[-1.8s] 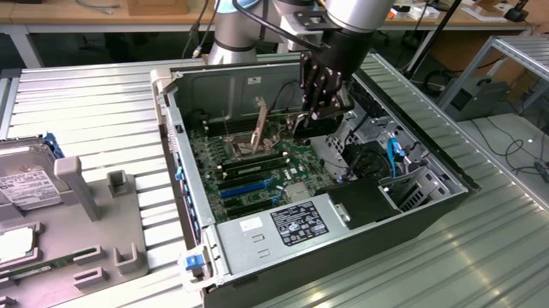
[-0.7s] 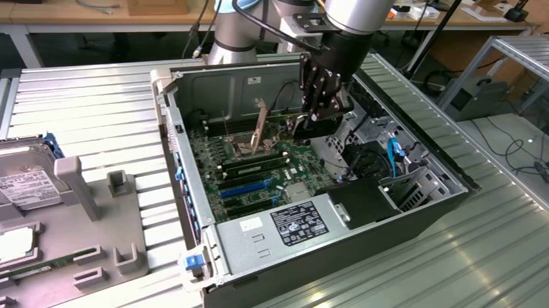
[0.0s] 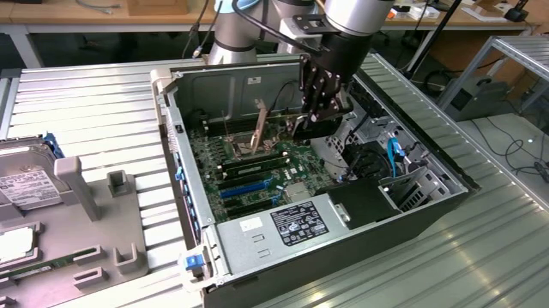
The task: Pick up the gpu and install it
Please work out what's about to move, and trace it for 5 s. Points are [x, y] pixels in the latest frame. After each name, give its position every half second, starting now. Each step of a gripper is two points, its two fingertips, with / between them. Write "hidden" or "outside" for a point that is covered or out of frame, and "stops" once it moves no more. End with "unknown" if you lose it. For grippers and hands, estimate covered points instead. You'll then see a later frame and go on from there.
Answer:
black graphics card with metal bracket: [297, 127] [296, 128] [295, 129] [293, 132] [288, 138] [280, 145] [272, 150] [267, 154] [262, 158] [257, 162] [253, 167]
gripper: [304, 119]/[308, 126] [304, 119]/[308, 126] [303, 120]/[307, 127] [301, 124]/[305, 131] [296, 130]/[300, 137] [288, 137]/[292, 144] [277, 142]/[280, 150] [272, 146]/[275, 154] [268, 150]/[272, 158] [263, 153]/[266, 161] [261, 158]/[264, 165]

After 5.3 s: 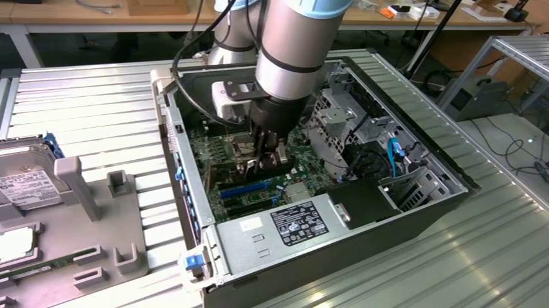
gripper: [256, 161]/[259, 169] [251, 165]/[254, 173] [247, 168]/[249, 176] stops

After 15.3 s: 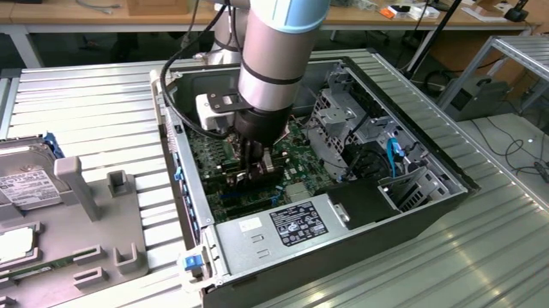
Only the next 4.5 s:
gripper: [244, 167]/[250, 181] [245, 153]/[247, 160] [246, 145]/[246, 145] [250, 131]/[250, 131] [259, 128]/[259, 128] [259, 129]/[259, 129] [252, 144]/[252, 144] [243, 155]/[243, 155] [239, 162]/[239, 162] [236, 167]/[236, 168]

